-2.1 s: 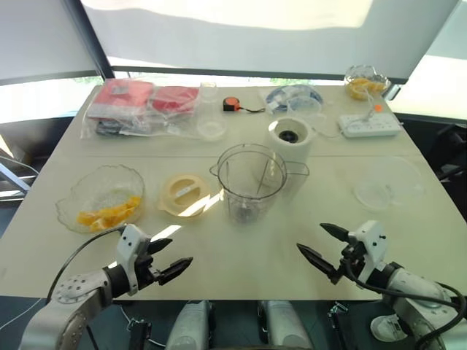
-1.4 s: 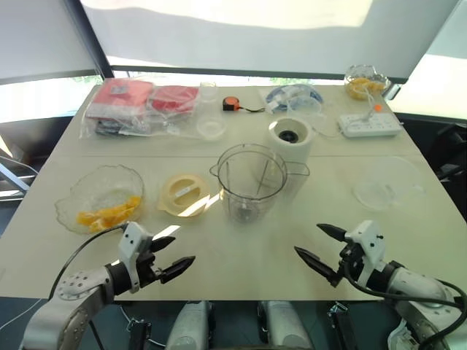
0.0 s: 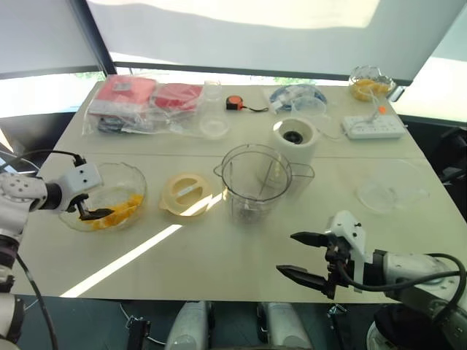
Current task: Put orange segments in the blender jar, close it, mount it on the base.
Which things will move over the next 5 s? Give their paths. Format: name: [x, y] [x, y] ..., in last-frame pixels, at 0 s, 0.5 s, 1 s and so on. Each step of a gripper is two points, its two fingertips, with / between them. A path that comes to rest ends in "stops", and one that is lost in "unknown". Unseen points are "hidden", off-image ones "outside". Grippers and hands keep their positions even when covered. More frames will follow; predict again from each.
orange segment: [117, 210] [117, 209] [114, 202] [106, 201] [89, 188] [85, 186] [113, 137] [198, 110] [248, 146] [249, 173] [242, 198]
left gripper: [101, 194]/[115, 211] [111, 201]/[122, 217] [117, 196]/[126, 209] [116, 196]/[120, 199] [102, 184]/[107, 187] [101, 178]/[107, 183] [130, 130]/[135, 135] [215, 104]/[219, 110] [268, 142]/[268, 150] [278, 144]/[277, 161] [271, 132]/[272, 154]
right gripper: [276, 266]/[290, 236] [276, 270]/[290, 240] [274, 267]/[288, 236] [274, 264]/[289, 233] [275, 263]/[290, 233] [283, 259]/[299, 233] [289, 254]/[308, 231] [297, 234]/[320, 212] [301, 216]/[328, 193] [304, 209]/[332, 187] [327, 206]/[359, 191]

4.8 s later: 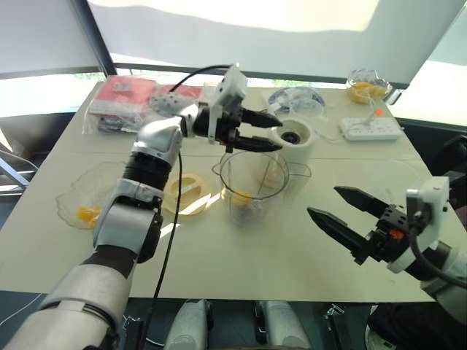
orange segment: [242, 198] [241, 198] [240, 198] [237, 198] [235, 198] stops
clear plastic measuring cup: [387, 186] [386, 185] [384, 185] [381, 183] [379, 181] [378, 179] [375, 178] [372, 175] [374, 174] [366, 181] [360, 180]
beige blender lid: [186, 195] [185, 195] [184, 195] [181, 196] [179, 197] [178, 197] [175, 198] stops
clear blender jar: [253, 184] [252, 184] [251, 184] [248, 184] [245, 184] [244, 184] stops
left gripper: [283, 124]/[283, 147] [252, 143]/[257, 165] [239, 156]/[246, 179] [234, 161]/[241, 184] [230, 165]/[237, 187] stops
right gripper: [306, 208]/[333, 187] [358, 203]/[396, 196] [387, 200]/[429, 199] [394, 200]/[433, 198] [398, 198]/[435, 195] [397, 187]/[426, 187] [396, 185]/[422, 184] [397, 181]/[416, 180] [399, 180]/[407, 180] [390, 189]/[395, 189] [385, 189]/[390, 189]

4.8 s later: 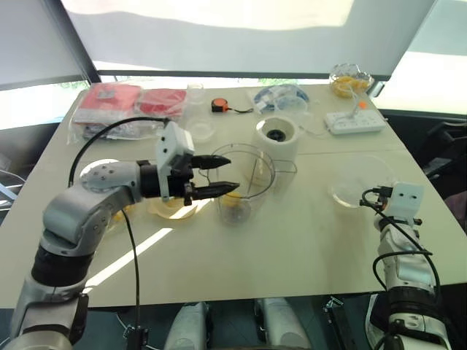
clear plastic measuring cup: [360, 182] [359, 177] [358, 149] [334, 112] [311, 92] [289, 99] [275, 105] [271, 107] [269, 98] [269, 94] [336, 71]
left gripper: [231, 161]/[240, 184] [229, 162]/[237, 185] [220, 157]/[227, 180] [205, 140]/[212, 163] [195, 132]/[201, 155] [191, 136]/[199, 159] [190, 139]/[198, 162] [192, 140]/[201, 162] [193, 139]/[201, 162] [193, 139]/[201, 162] [208, 136]/[216, 160]
right gripper: [385, 191]/[390, 191] [383, 186]/[389, 186] [388, 157]/[393, 156] [364, 108]/[369, 106] [340, 77]/[345, 73] [314, 72]/[318, 67] [296, 68]/[299, 61] [291, 65]/[292, 56] [288, 52]/[288, 42] [289, 49]/[289, 39] [367, 59]/[371, 54]

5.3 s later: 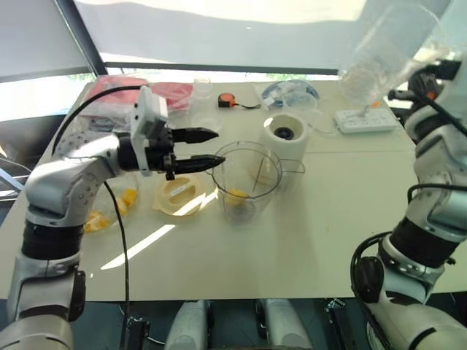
clear plastic measuring cup: [387, 55] [405, 136] [390, 168] [374, 173] [371, 171] [371, 171] [379, 177] stops
left gripper: [219, 134]/[226, 159] [228, 133]/[236, 158] [224, 142]/[233, 166] [224, 144]/[233, 167] [223, 146]/[231, 170] [189, 139]/[198, 160] [185, 163]/[190, 180] [184, 172]/[188, 187] [183, 178]/[186, 193] [186, 180]/[188, 192] [185, 180]/[188, 186]
right gripper: [425, 67]/[431, 64] [427, 147]/[432, 147] [404, 176]/[409, 176] [385, 182]/[392, 184] [369, 189]/[406, 197] [367, 198]/[413, 200] [327, 227]/[365, 222] [321, 228]/[353, 211] [307, 227]/[337, 208] stops

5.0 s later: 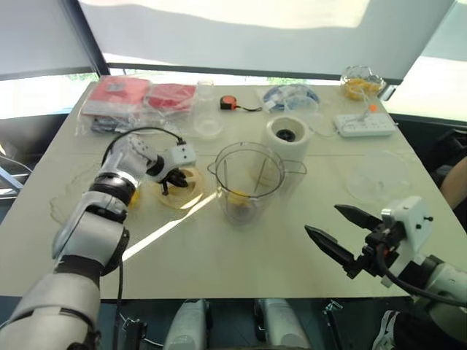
beige blender lid: [180, 187] [211, 159] [247, 154] [264, 156] [257, 162] [254, 168] [251, 172] [249, 177] [251, 180] [253, 179] [256, 176]
left gripper: [185, 180]/[188, 186] [218, 151]/[219, 160] [257, 143]/[255, 156] [275, 146]/[270, 161] [269, 153]/[263, 166] [266, 158]/[260, 171] [263, 163]/[257, 176] [259, 168]/[255, 180] [261, 170]/[257, 183] [263, 169]/[260, 182] [264, 165]/[264, 177]
right gripper: [305, 225]/[334, 206] [301, 222]/[330, 204] [293, 219]/[322, 203] [289, 216]/[318, 201] [291, 212]/[321, 198] [289, 208]/[319, 194] [283, 201]/[311, 187] [276, 195]/[302, 179] [278, 192]/[300, 180] [282, 192]/[293, 185] [285, 193]/[291, 190]

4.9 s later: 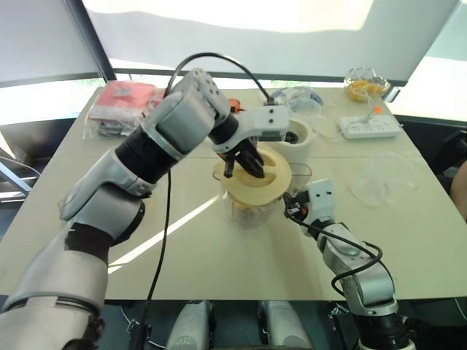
orange segment: [243, 202] [249, 206] [250, 207] [258, 205] [277, 169] [299, 125] [301, 104] [290, 110] [288, 117] stops
beige blender lid: [255, 176] [260, 179] [260, 179] [267, 174] [304, 120] [349, 54] [350, 29] [322, 46] [320, 57] [317, 62] [317, 62]
clear blender jar: [254, 187] [259, 191] [259, 191] [266, 189] [295, 149] [330, 99] [331, 80] [310, 93] [308, 100] [306, 104] [306, 104]
left gripper: [263, 165]/[263, 177] [267, 167]/[269, 179] [265, 165]/[269, 180] [256, 142]/[261, 155] [242, 144]/[247, 156] [225, 152]/[233, 164] [216, 156]/[225, 168] stops
right gripper: [284, 192]/[290, 189] [290, 196]/[296, 192] [290, 196]/[296, 192] [299, 191]/[306, 188] [327, 153]/[334, 149] [361, 108]/[368, 102] [362, 87]/[367, 82] [341, 95]/[346, 90] [337, 102]/[342, 97] [335, 107]/[343, 102] [336, 108]/[353, 101]

